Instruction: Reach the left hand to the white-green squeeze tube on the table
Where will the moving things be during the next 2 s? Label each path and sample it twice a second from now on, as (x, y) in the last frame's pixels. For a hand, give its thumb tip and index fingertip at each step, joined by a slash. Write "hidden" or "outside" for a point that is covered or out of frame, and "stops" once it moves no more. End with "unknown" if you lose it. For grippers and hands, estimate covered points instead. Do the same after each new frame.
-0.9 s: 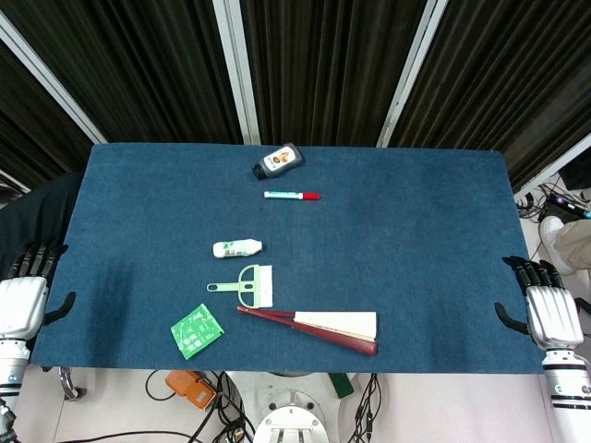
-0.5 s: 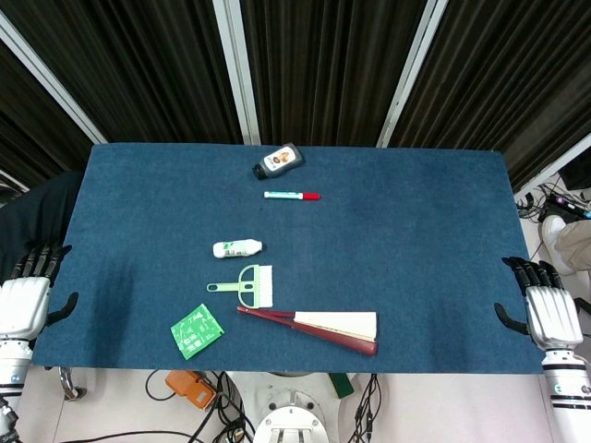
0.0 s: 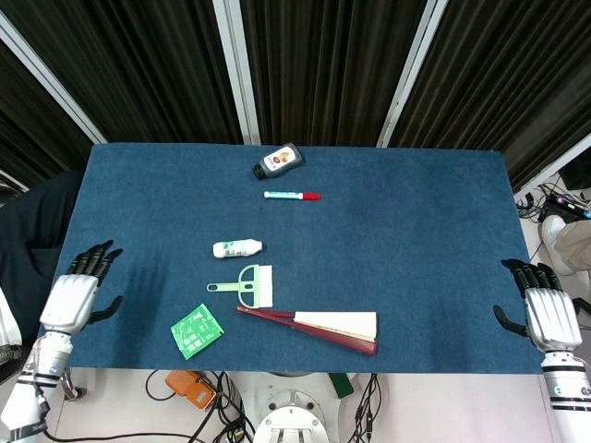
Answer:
left hand: (121, 296)/(122, 249) (201, 282)/(212, 238) (224, 272)/(236, 231) (233, 264)/(245, 232) (235, 260)/(241, 236)

